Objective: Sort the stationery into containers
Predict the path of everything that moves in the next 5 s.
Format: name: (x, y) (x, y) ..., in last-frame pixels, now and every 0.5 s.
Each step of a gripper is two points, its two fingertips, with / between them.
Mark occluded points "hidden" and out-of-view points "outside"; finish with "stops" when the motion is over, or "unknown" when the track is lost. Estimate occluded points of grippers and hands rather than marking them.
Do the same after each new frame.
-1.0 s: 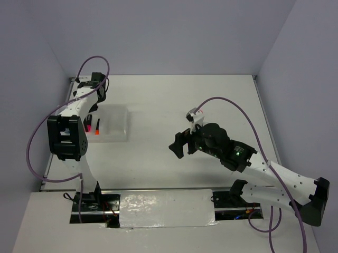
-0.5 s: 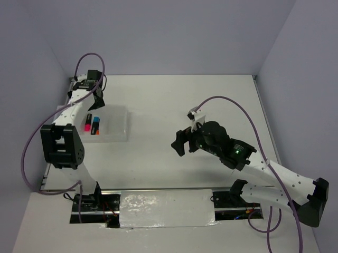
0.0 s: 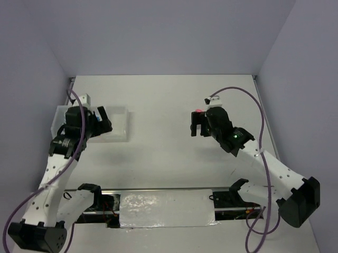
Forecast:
pink-capped tube of pencils: (197, 119) (197, 119) (197, 119) (195, 118) (186, 121) (175, 135) (176, 138) (174, 137) (172, 136) (144, 125) (110, 113)
robot's left gripper: (91, 127)/(110, 122) (99, 131)/(118, 128) (101, 131)/(119, 129) (103, 132)/(122, 130) (122, 130)/(138, 134) (167, 131)/(177, 148) (170, 137)/(178, 150) (173, 140)/(179, 151) (168, 137)/(174, 148) (139, 123)/(151, 128) (103, 109)/(114, 109)
robot's right gripper: (192, 126)/(210, 124) (190, 113)/(207, 112) (192, 118)/(202, 117) (193, 117)/(201, 117) (182, 118)/(189, 117) (171, 141)/(174, 138) (174, 145)/(176, 141) (174, 144)/(176, 140) (175, 144)/(178, 135) (178, 132)/(188, 127) (185, 133)/(197, 128)

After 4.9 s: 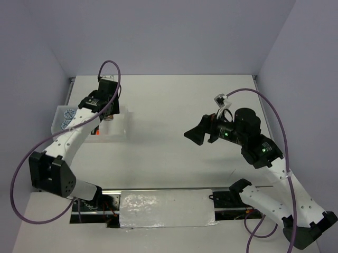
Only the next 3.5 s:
pink-capped tube of pencils: (109, 113) (112, 115) (114, 119) (116, 123) stops
robot's left gripper: (102, 110)/(114, 109) (107, 113)/(118, 112) (108, 119)/(118, 118) (102, 119)/(119, 117) (75, 117)/(97, 111) (60, 143)/(83, 135) (64, 146)/(87, 139) (70, 144)/(92, 138)
robot's right gripper: (184, 132)/(197, 127) (187, 137)/(199, 130) (185, 139)/(197, 132) (186, 140)/(197, 133) (226, 121)/(246, 119) (267, 139)/(290, 139) (249, 144)/(271, 142) (244, 139)/(265, 138)

